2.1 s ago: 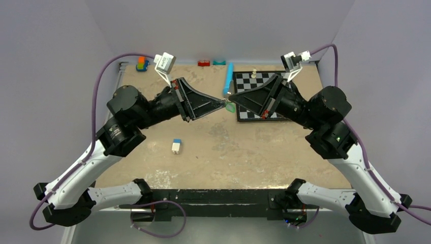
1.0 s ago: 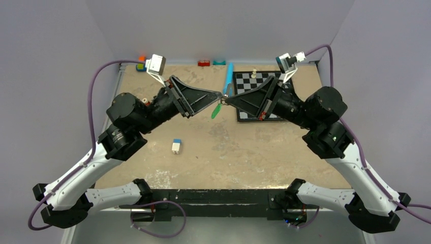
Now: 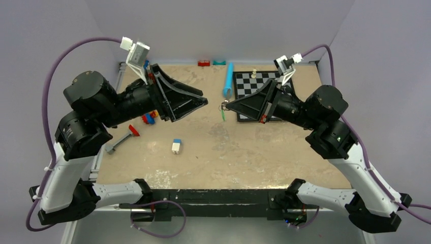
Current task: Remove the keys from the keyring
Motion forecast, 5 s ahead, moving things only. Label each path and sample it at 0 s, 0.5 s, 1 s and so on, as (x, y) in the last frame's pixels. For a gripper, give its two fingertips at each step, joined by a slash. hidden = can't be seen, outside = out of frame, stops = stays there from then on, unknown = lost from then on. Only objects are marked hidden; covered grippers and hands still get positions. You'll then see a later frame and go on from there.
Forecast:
silver key: (226, 99) (226, 99) (226, 98) (226, 98) (226, 98) (227, 98) (228, 98) (228, 94) (228, 91) (225, 88) (224, 89)
robot's left gripper: (204, 92)/(209, 99) (223, 106)/(228, 113) (222, 106)/(227, 115) (221, 108)/(224, 113) (223, 109)/(223, 109) (226, 109)/(226, 109) (223, 109)/(223, 109) (224, 102)/(224, 102) (224, 100)/(224, 100) (219, 93)/(219, 93) (222, 97)/(222, 97)

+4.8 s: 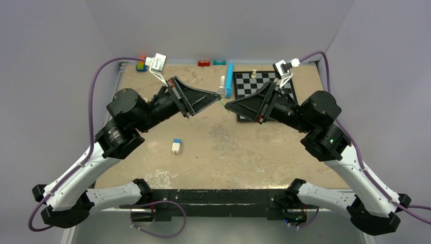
green key tag with ring: (224, 104) (224, 113) (225, 122) (229, 123) (225, 122) (227, 125) (225, 125) (224, 124) (223, 121) (223, 116) (222, 113)
silver key: (222, 86) (226, 95) (229, 106) (232, 108) (232, 111) (232, 111) (231, 110) (230, 109) (230, 108) (231, 104) (230, 101)
robot's left gripper: (220, 95)/(220, 95) (221, 103)/(221, 103) (225, 112)/(225, 112) (227, 112)/(227, 112) (222, 108)/(227, 114) (217, 106)/(220, 113) (223, 110)/(226, 115) (224, 112)/(225, 113) (224, 111)/(224, 111) (223, 104)/(223, 104) (221, 102)/(221, 102)

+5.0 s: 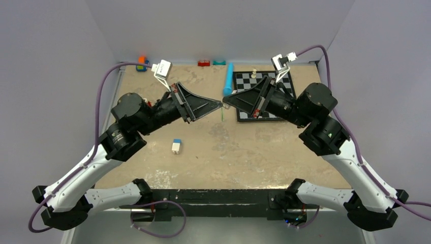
green key tag with ring: (222, 113) (220, 114) (221, 117) (223, 118) (224, 122) (223, 125) (224, 124) (224, 125) (224, 125) (224, 126) (224, 122)
silver key: (230, 101) (229, 103) (229, 105) (231, 107) (232, 110) (230, 111) (230, 111) (230, 111) (230, 111) (230, 111) (230, 107)
robot's left gripper: (221, 102)/(221, 102) (219, 101)/(219, 101) (216, 95)/(216, 95) (202, 99)/(207, 97) (206, 96)/(210, 104) (222, 113)/(225, 120) (220, 116)/(222, 121) (222, 115)/(223, 120) (223, 116)/(224, 117) (224, 117)/(224, 117) (223, 111)/(223, 111)
robot's right gripper: (224, 99)/(224, 99) (223, 100)/(223, 100) (224, 102)/(224, 102) (226, 104)/(226, 104) (227, 107)/(227, 107) (224, 109)/(224, 109) (224, 110)/(225, 109) (224, 110)/(224, 110) (224, 110)/(224, 110) (224, 110)/(224, 110) (224, 106)/(224, 105)

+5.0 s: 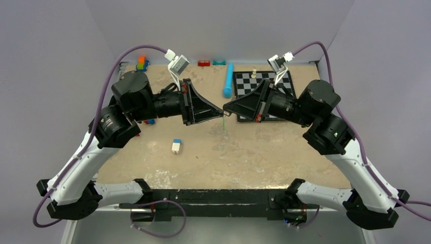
green key tag with ring: (224, 122) (224, 117) (223, 115) (222, 113) (222, 111) (219, 106) (216, 102) (215, 112) (216, 132) (215, 154) (215, 160)
silver key: (230, 107) (230, 104) (230, 102) (230, 101) (230, 101) (229, 105) (228, 110) (227, 118) (226, 130) (224, 143) (221, 151)
robot's left gripper: (223, 111)/(223, 111) (222, 107)/(222, 107) (223, 104)/(223, 104) (222, 103)/(222, 103) (221, 101)/(221, 101) (222, 99)/(222, 99) (212, 93)/(212, 93) (200, 91)/(200, 91) (195, 112)/(195, 112) (212, 147)/(212, 147) (211, 156)/(211, 156)
robot's right gripper: (224, 106)/(224, 106) (224, 102)/(224, 102) (224, 100)/(224, 100) (224, 99)/(224, 99) (223, 98)/(223, 98) (225, 96)/(225, 96) (223, 107)/(223, 107) (224, 108)/(224, 108) (227, 119)/(227, 119) (222, 140)/(222, 140) (219, 154)/(219, 154)

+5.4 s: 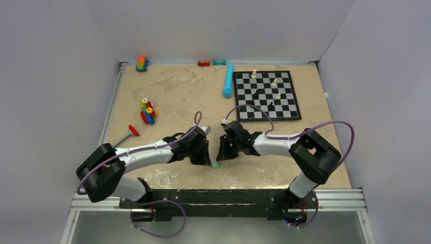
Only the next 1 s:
robot's left gripper: (210, 164)/(210, 164) (209, 164)/(211, 165) (195, 159)/(212, 161)
robot's right gripper: (218, 159)/(218, 159) (218, 159)/(224, 158) (219, 155)/(233, 154)

